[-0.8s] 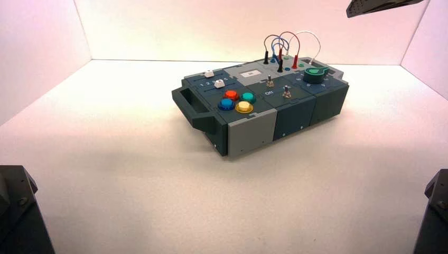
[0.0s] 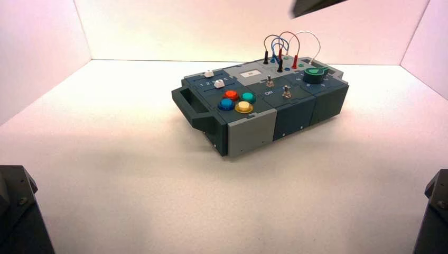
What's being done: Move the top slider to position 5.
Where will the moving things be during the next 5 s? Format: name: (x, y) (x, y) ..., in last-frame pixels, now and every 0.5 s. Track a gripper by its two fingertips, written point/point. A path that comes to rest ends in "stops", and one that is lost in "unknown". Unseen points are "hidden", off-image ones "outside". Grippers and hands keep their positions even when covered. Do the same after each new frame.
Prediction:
robot's right gripper: (300, 10)/(300, 10) (224, 45)/(224, 45) (203, 57)/(203, 57) (194, 62)/(194, 62) (193, 68)/(193, 68) (202, 66)/(202, 66) (202, 71)/(202, 71) (206, 71)/(206, 71) stops

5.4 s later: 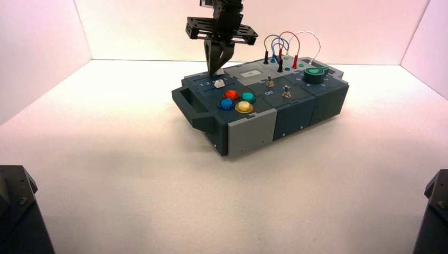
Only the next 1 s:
robot's right gripper: (211, 68)/(211, 68) (215, 71)/(215, 71) (226, 66)/(226, 66)

